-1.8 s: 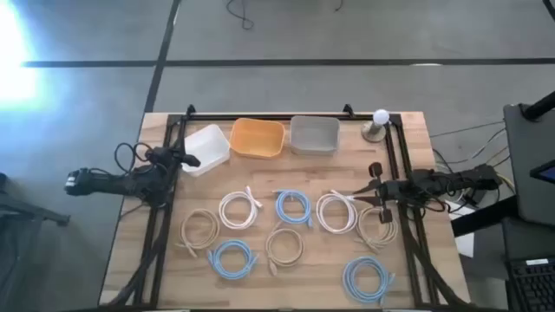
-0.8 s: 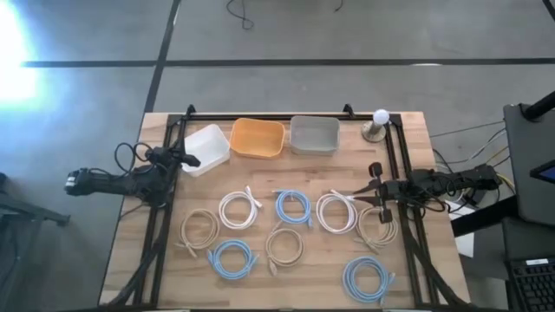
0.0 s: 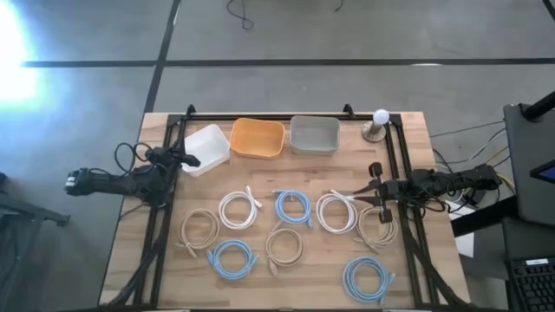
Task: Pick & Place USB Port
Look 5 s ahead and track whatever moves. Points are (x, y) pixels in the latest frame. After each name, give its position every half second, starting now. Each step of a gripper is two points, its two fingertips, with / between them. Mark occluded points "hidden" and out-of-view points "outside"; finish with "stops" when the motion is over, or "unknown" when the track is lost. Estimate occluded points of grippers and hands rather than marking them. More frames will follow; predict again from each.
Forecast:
robot's right gripper: (353, 198)/(353, 195) (353, 198)/(353, 195) (353, 198)/(353, 195) (353, 198)/(353, 195) (353, 198)/(353, 195) (353, 198)/(353, 195) (353, 198)/(353, 195) (353, 198)/(353, 195) (353, 198)/(353, 195) (354, 197)/(353, 194) (360, 187)/(360, 184)

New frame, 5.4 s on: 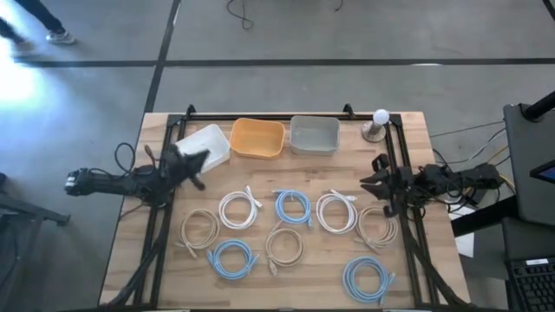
coiled white cable: (239, 209) (239, 209) (239, 209) (239, 209) (240, 208) (241, 207) (243, 206) (236, 181) (224, 155) (205, 135) (198, 136)
robot's left gripper: (211, 154)/(211, 154) (217, 170)/(217, 170) (218, 170)/(218, 176) (232, 182)/(232, 189) (240, 191)/(241, 198) (242, 190)/(243, 196) (243, 191)/(244, 196) (238, 175)/(239, 177) (214, 134)/(214, 136) (190, 125)/(192, 126) (191, 129)/(193, 130)
robot's right gripper: (360, 185)/(360, 181) (348, 189)/(347, 182) (334, 192)/(333, 182) (310, 188)/(311, 179) (303, 187)/(305, 179) stops

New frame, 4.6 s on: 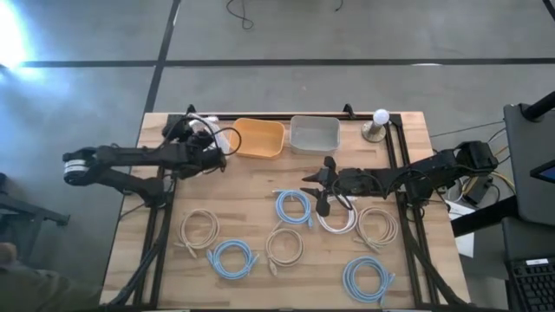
coiled white cable: (203, 134) (196, 137) (193, 140) (195, 142) (198, 144) (199, 147) (200, 149) (200, 150) stops
robot's left gripper: (190, 125)/(191, 126) (190, 130)/(191, 131) (182, 137)/(184, 138) (183, 132)/(190, 135) (189, 125)/(197, 129) (195, 130)/(202, 135) (197, 133)/(204, 138) (197, 139)/(203, 145) (199, 135)/(204, 141) (191, 122)/(195, 127) (214, 151)/(218, 157)

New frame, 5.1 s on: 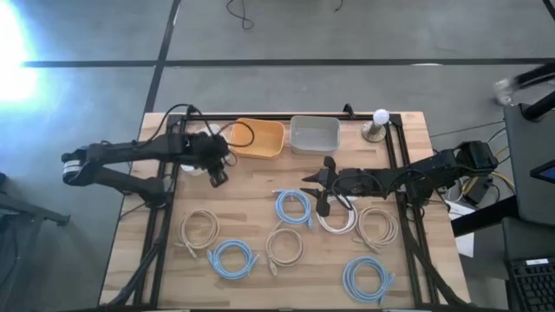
coiled beige cable: (199, 231) (199, 231) (199, 231) (211, 218) (222, 205) (236, 159) (250, 133) (256, 125) (257, 130) (258, 134) (258, 135)
coiled blue cable: (232, 259) (232, 259) (232, 259) (241, 255) (250, 251) (253, 248) stops
robot's left gripper: (221, 159)/(224, 164) (220, 204)/(220, 211) (204, 209)/(204, 215) (202, 212)/(202, 216) (224, 192)/(224, 193) (224, 144)/(224, 144) (238, 119)/(239, 119) (245, 112)/(245, 112) (249, 117)/(250, 118) (246, 115)/(251, 119) (246, 114)/(254, 121)

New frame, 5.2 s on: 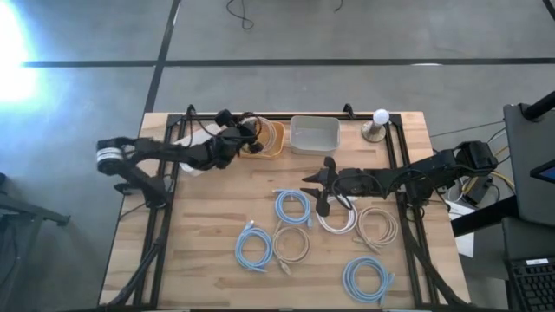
coiled blue cable: (293, 207) (293, 207) (292, 207) (291, 207) (285, 206) (306, 167) (319, 126) (323, 120) (316, 122) (313, 123) (310, 129)
robot's left gripper: (247, 113)/(255, 121) (243, 129)/(251, 139) (243, 142)/(250, 153) stops
robot's right gripper: (300, 189)/(302, 181) (298, 195)/(299, 188) (288, 213)/(289, 206) (282, 224)/(283, 217) (283, 223)/(284, 221) (301, 185)/(302, 184) (309, 142)/(309, 141) (311, 134)/(312, 133) (305, 137)/(306, 136) (303, 135)/(306, 131) (302, 142)/(306, 137)

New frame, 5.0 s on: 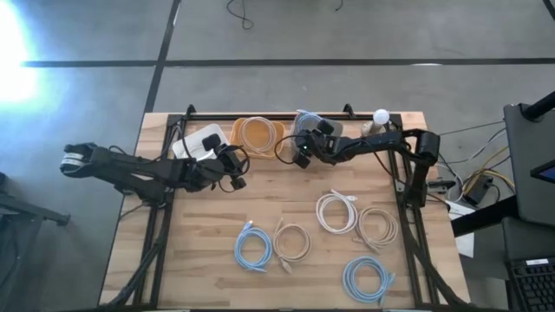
coiled blue cable: (253, 248) (253, 248) (253, 248) (253, 248) (253, 248) (253, 247) (254, 239) (267, 213) (269, 208) (271, 203) (272, 201)
coiled beige cable: (291, 244) (291, 244) (291, 244) (291, 244) (291, 244) (291, 244) (293, 242) (300, 237) stops
robot's left gripper: (241, 145)/(248, 155) (241, 145)/(248, 155) (255, 175)/(256, 187) (249, 206)/(249, 216) (261, 227)/(258, 238) (258, 226)/(256, 237) (258, 223)/(258, 226) (266, 193)/(267, 196) (268, 186)/(269, 188) stops
robot's right gripper: (302, 142)/(306, 137) (293, 147)/(296, 142) (286, 175)/(289, 168) (283, 189)/(286, 180) (283, 189)/(285, 180) (282, 190)/(285, 180) (282, 189)/(285, 180) (270, 195)/(272, 184) (272, 191)/(275, 181) (277, 190)/(279, 182) (279, 186)/(279, 184)

